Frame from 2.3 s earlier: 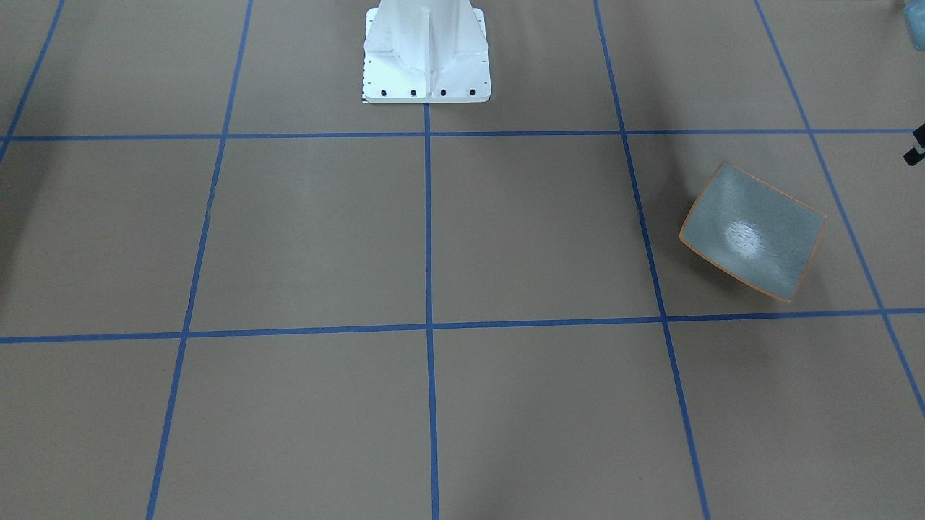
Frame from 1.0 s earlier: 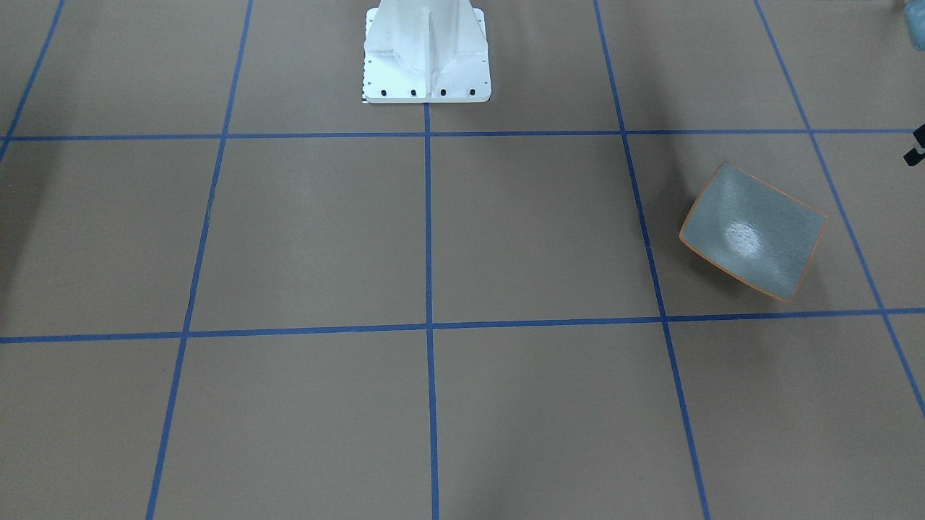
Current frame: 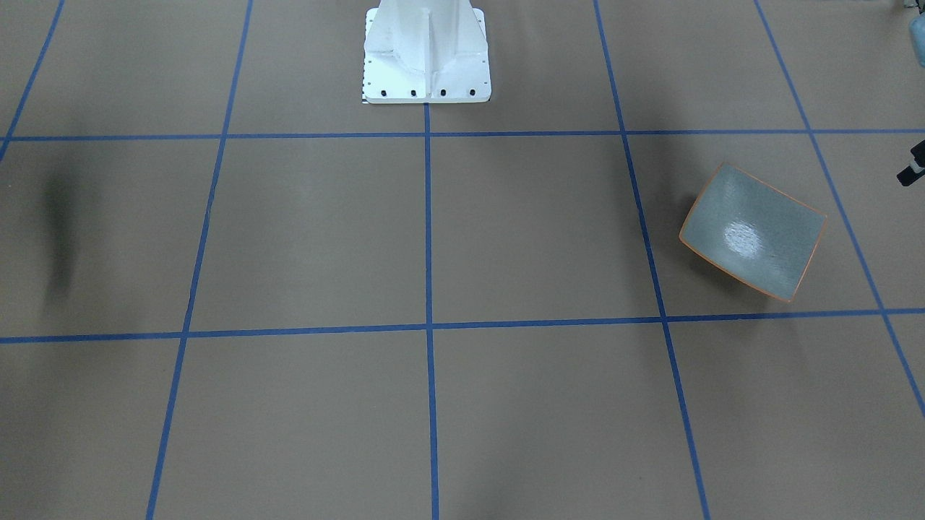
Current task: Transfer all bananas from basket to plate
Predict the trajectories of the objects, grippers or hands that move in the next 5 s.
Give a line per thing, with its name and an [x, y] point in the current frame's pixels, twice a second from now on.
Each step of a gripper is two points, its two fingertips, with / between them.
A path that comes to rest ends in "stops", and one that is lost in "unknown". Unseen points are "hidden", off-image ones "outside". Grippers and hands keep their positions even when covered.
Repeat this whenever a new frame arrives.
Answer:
slender yellow banana: hidden hidden [259, 261] [289, 249] [348, 224] [393, 207] [423, 197] [436, 191] [449, 185] [452, 182] [451, 176]
robot's left gripper: outside/[901, 183] [896, 222]/[853, 220] [751, 239]/[709, 242] [622, 224]/[579, 235] [566, 208]/[520, 219] [532, 215]/[490, 221] [503, 212]/[462, 212] [481, 199]/[442, 198] [471, 193]/[433, 191] [461, 191]/[429, 190] [448, 188]/[430, 186]
robot's right gripper: outside [69, 259]/[41, 271] [207, 242]/[181, 252] [297, 213]/[273, 223] [358, 191]/[334, 200] [398, 176]/[375, 186] [432, 159]/[411, 170] [448, 149]/[427, 160] [457, 143]/[436, 156] [460, 141]/[439, 154] [465, 134]/[438, 153]

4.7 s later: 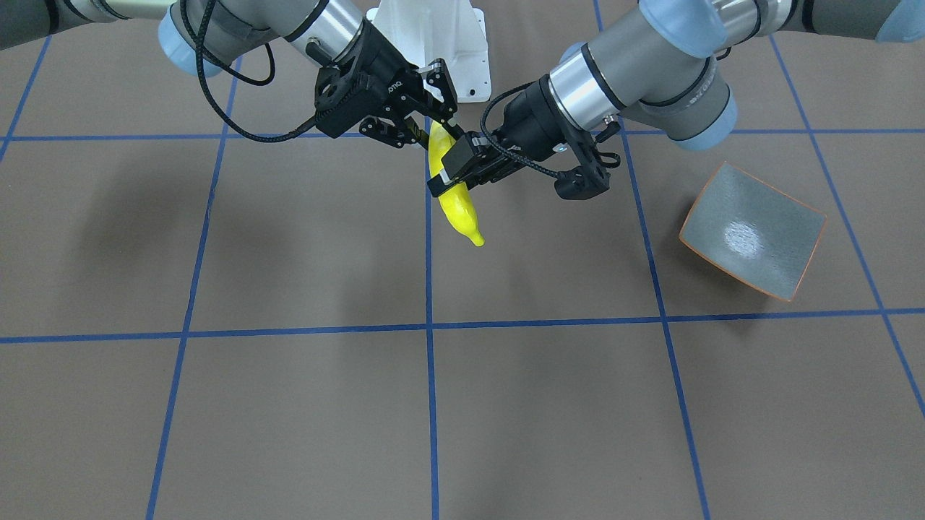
slender yellow banana: [452, 182] [450, 173] [525, 175] [609, 179] [679, 188] [730, 207] [768, 223] [756, 227] stops
robot's left gripper: [454, 191]/[430, 190] [448, 187]/[431, 186] [471, 192]/[455, 191] [582, 193]/[571, 194] [697, 198]/[686, 202] [763, 219]/[749, 225] [775, 236]/[759, 243] [775, 239]/[759, 246] [788, 232]/[752, 246] [813, 230]/[773, 239] [855, 226]/[811, 229]
robot's right gripper: [461, 140]/[440, 153] [471, 123]/[428, 153] [445, 127]/[399, 162] [363, 176]/[320, 202] [322, 216]/[278, 235] [315, 229]/[269, 247] [315, 232]/[270, 249] [316, 234]/[270, 251] [314, 234]/[268, 251] [230, 256]/[180, 274] [65, 263]/[4, 281]

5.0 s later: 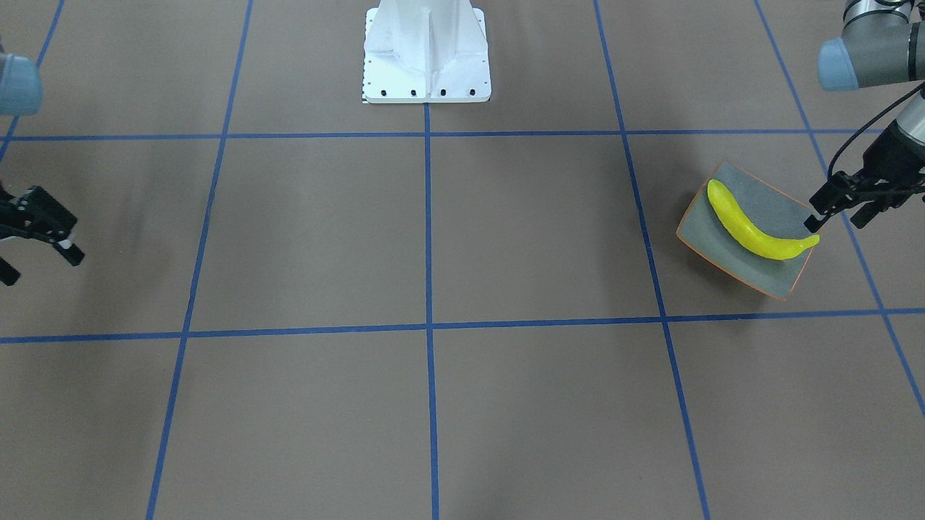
robot's right gripper: [78, 263]/[19, 282] outside outside outside outside outside outside outside outside outside outside

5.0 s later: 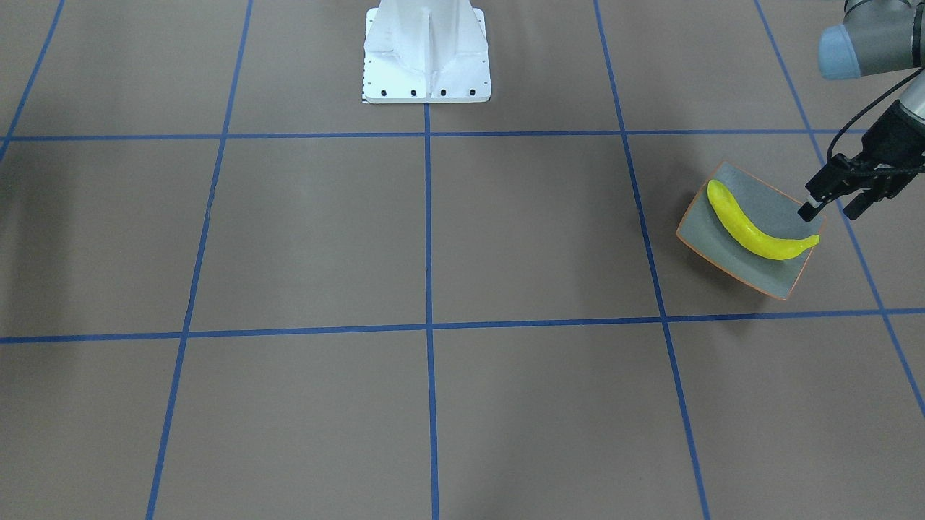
thick curved yellow banana: hidden hidden [76, 297] [208, 274] [308, 249] [365, 223] [394, 203] [415, 184] [435, 166] [438, 161] [440, 157]
robot's left gripper: [846, 218]/[803, 219] [827, 242]/[786, 244] [776, 253]/[737, 253] [691, 252]/[652, 251] [612, 233]/[569, 225] [549, 197]/[508, 178] [502, 165]/[460, 138] [478, 148]/[437, 116] [463, 139]/[422, 105] [457, 137]/[418, 105] [452, 135]/[416, 105]
robot's right gripper: outside outside [90, 306]/[56, 307] [226, 280]/[196, 283] [315, 257]/[288, 262] [368, 234]/[341, 240] [409, 208]/[383, 218] [427, 190]/[402, 203] [437, 174]/[413, 189] [442, 162]/[418, 178] [444, 156]/[421, 172]

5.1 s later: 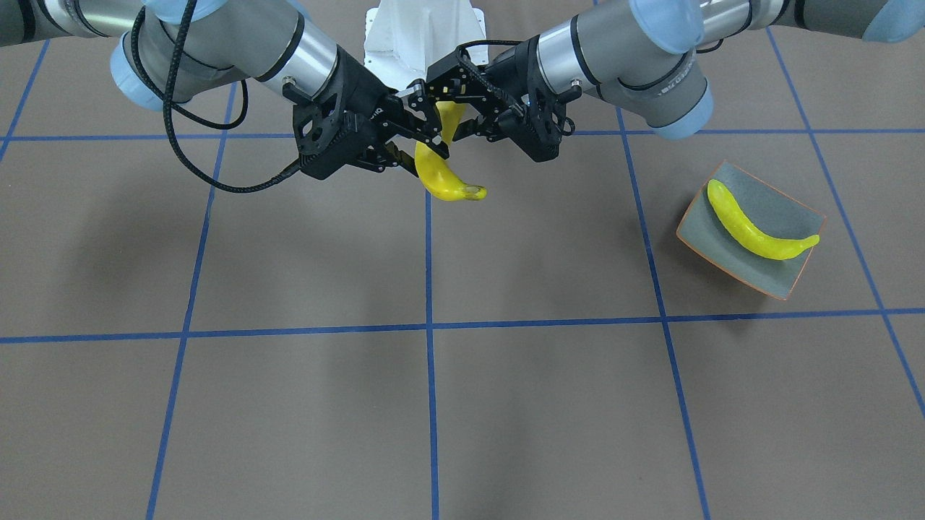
thick curved yellow banana: [441, 156] [442, 154] [445, 154] [479, 170] [617, 197] [715, 222] [737, 235] stops
robot's left gripper: [451, 135]/[416, 105] [441, 130]/[420, 111] [442, 129]/[424, 114] [470, 142]/[452, 131] [590, 176]/[576, 176] [684, 204]/[674, 209] [709, 220]/[698, 228] [716, 219]/[704, 227] [718, 218]/[706, 227] [727, 215]/[707, 230] [753, 210]/[729, 228]
robot's right gripper: [445, 155]/[421, 171] [445, 152]/[422, 168] [449, 139]/[400, 174] [406, 163]/[356, 195] [349, 205]/[300, 228] [327, 227]/[277, 247] [304, 250]/[254, 265] stops

